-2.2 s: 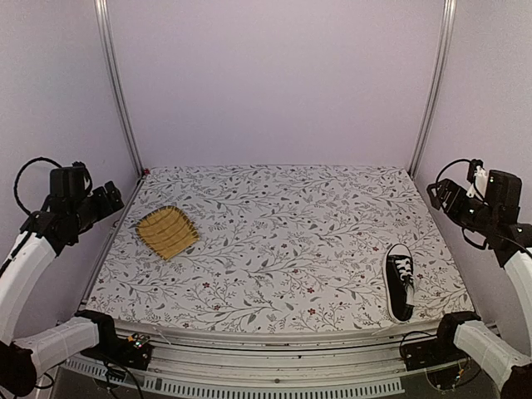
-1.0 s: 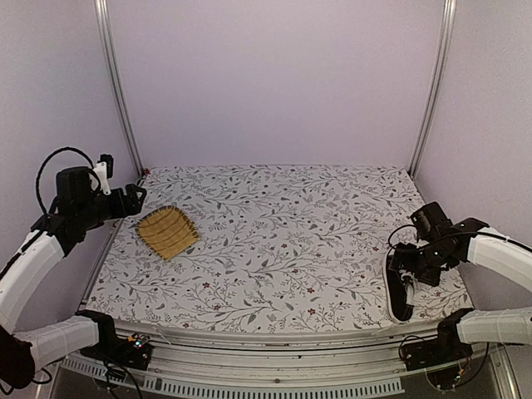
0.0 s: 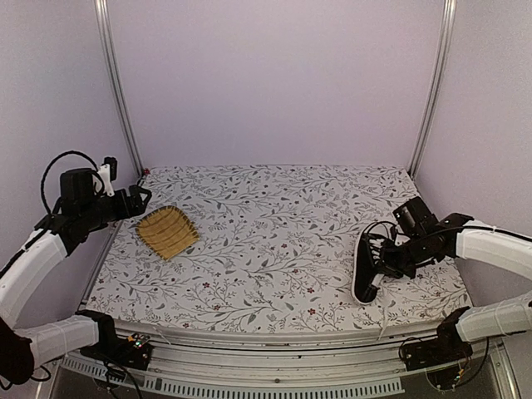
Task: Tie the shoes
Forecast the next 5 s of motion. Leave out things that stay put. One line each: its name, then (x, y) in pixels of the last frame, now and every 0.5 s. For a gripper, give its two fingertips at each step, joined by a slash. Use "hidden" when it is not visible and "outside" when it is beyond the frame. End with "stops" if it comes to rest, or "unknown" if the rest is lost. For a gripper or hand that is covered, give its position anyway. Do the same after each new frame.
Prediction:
black sneaker with white laces: (369, 263) (286, 265) (318, 233) (358, 221) (335, 263) (291, 286) stops
robot's left gripper: (127, 201)/(152, 194) (128, 202)/(152, 196) (128, 202)/(152, 196) (127, 203)/(152, 197) (130, 205)/(154, 199) (134, 210)/(158, 204) (188, 224)/(212, 226) (280, 248)/(300, 259) (332, 261)/(344, 271) (331, 276)/(340, 283) (337, 286)/(337, 286)
robot's right gripper: (374, 270)/(376, 271) (297, 273)/(300, 273) (288, 253)/(291, 253) (384, 193)/(386, 194) (343, 269)/(345, 270) (283, 277)/(306, 283) (339, 233)/(366, 245) (360, 259)/(375, 265) (373, 248)/(388, 258) (386, 233)/(404, 247) (386, 236)/(404, 250)

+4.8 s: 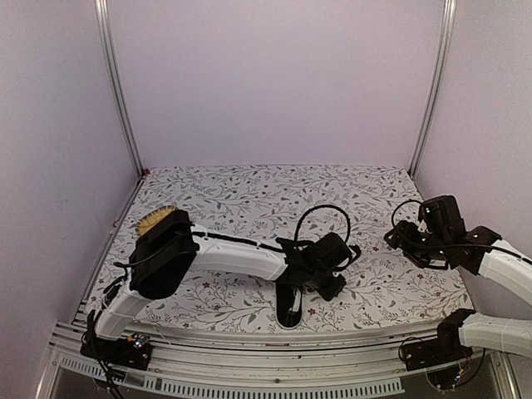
robot's left gripper: (334, 282)/(338, 286) (333, 276)/(333, 276) (323, 265)/(323, 265) (262, 244)/(262, 244) (254, 246)/(254, 246) (258, 247)/(258, 247) (282, 257)/(282, 257) (300, 260)/(300, 260) (302, 270)/(303, 271) (300, 267)/(300, 267) (305, 262)/(305, 262)
robot's right gripper: (386, 236)/(404, 250) (384, 236)/(403, 248) (357, 250)/(367, 264) (351, 251)/(368, 264) (339, 264)/(360, 271) (341, 273)/(348, 275) (344, 237)/(345, 238) (324, 213)/(324, 214) (312, 206)/(313, 206) stops

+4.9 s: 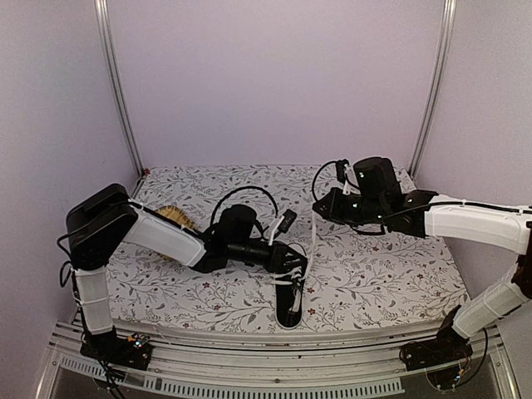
robot's left gripper: (304, 261)/(305, 261) (305, 266)/(306, 267) (304, 267)/(308, 268) (305, 267)/(309, 269) (305, 269)/(306, 269) (301, 255)/(301, 255) (298, 254)/(298, 254) (297, 256)/(297, 256) (298, 256)/(298, 256) (295, 258)/(296, 258) (293, 259)/(296, 260)
robot's right gripper: (314, 207)/(315, 207) (311, 208)/(312, 208) (310, 210)/(311, 211) (307, 206)/(308, 206) (302, 204)/(303, 205) (298, 204)/(312, 209) (312, 254)/(323, 253) (303, 265)/(311, 260) (296, 258)/(298, 256) (317, 245)/(318, 245) (324, 246)/(325, 246)

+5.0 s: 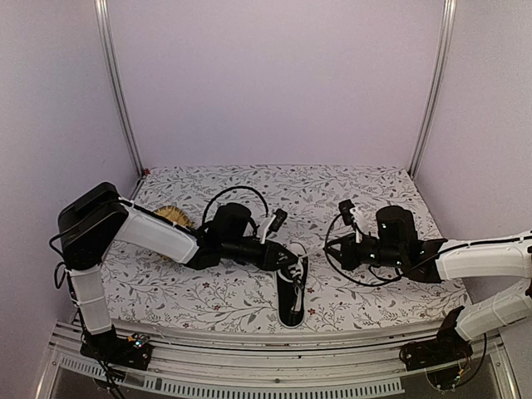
robot's left gripper: (293, 259)/(296, 260) (291, 257)/(295, 258) (287, 255)/(292, 257) (276, 255)/(284, 257) (273, 263)/(282, 264) (262, 272)/(271, 273) (269, 274)/(277, 273) (269, 277)/(278, 275) (274, 280)/(280, 278) (275, 271)/(275, 271) (278, 269)/(278, 269)
robot's right gripper: (324, 247)/(324, 246) (298, 263)/(299, 263) (288, 261)/(288, 261) (289, 260)/(290, 259) (289, 260)/(290, 259) (290, 258)/(291, 258) (290, 258)/(291, 258) (290, 258)/(291, 258) (291, 258)/(292, 258) (287, 262)/(288, 261) (282, 263)/(283, 262)

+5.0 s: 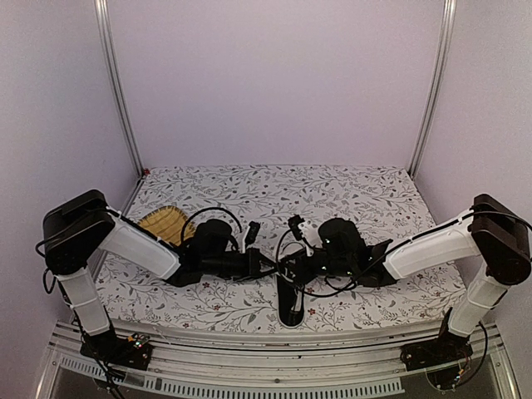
robot's left gripper: (278, 269)/(278, 269) (277, 269)/(277, 269) (279, 266)/(279, 266) (282, 263)/(282, 263) (282, 262)/(282, 262) (280, 260)/(283, 260) (265, 268)/(276, 269) (260, 287)/(266, 290) (265, 302)/(270, 306) (265, 288)/(274, 292) (255, 276)/(267, 278)
robot's right gripper: (282, 262)/(283, 261) (277, 265)/(278, 264) (274, 275)/(275, 275) (272, 275)/(273, 275) (270, 275)/(271, 275) (270, 274)/(270, 273) (270, 273)/(271, 273) (271, 273)/(271, 273) (271, 273)/(271, 273) (275, 271)/(276, 271) (290, 270)/(291, 270)

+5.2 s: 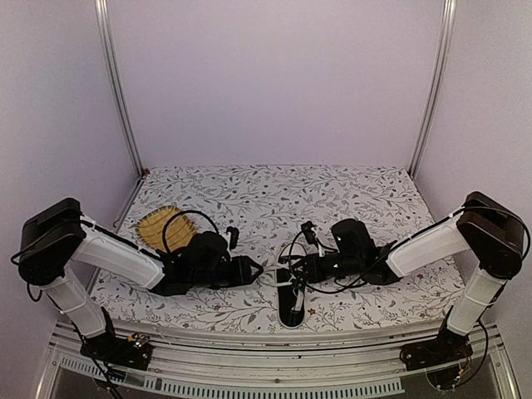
robot's left gripper: (251, 273)/(263, 271) (259, 290)/(270, 285) (273, 285)/(280, 280) (279, 266)/(279, 266) (283, 266)/(283, 266) (286, 269)/(286, 269) (272, 269)/(286, 271) (262, 283)/(276, 287) (267, 291)/(275, 295) (273, 298)/(278, 301) (277, 296)/(277, 296)
robot's right gripper: (291, 269)/(292, 269) (292, 264)/(293, 264) (292, 265)/(293, 265) (291, 258)/(291, 258) (281, 268)/(282, 268) (272, 280)/(272, 279) (269, 285)/(270, 284) (269, 289)/(269, 289) (269, 288)/(269, 288) stops

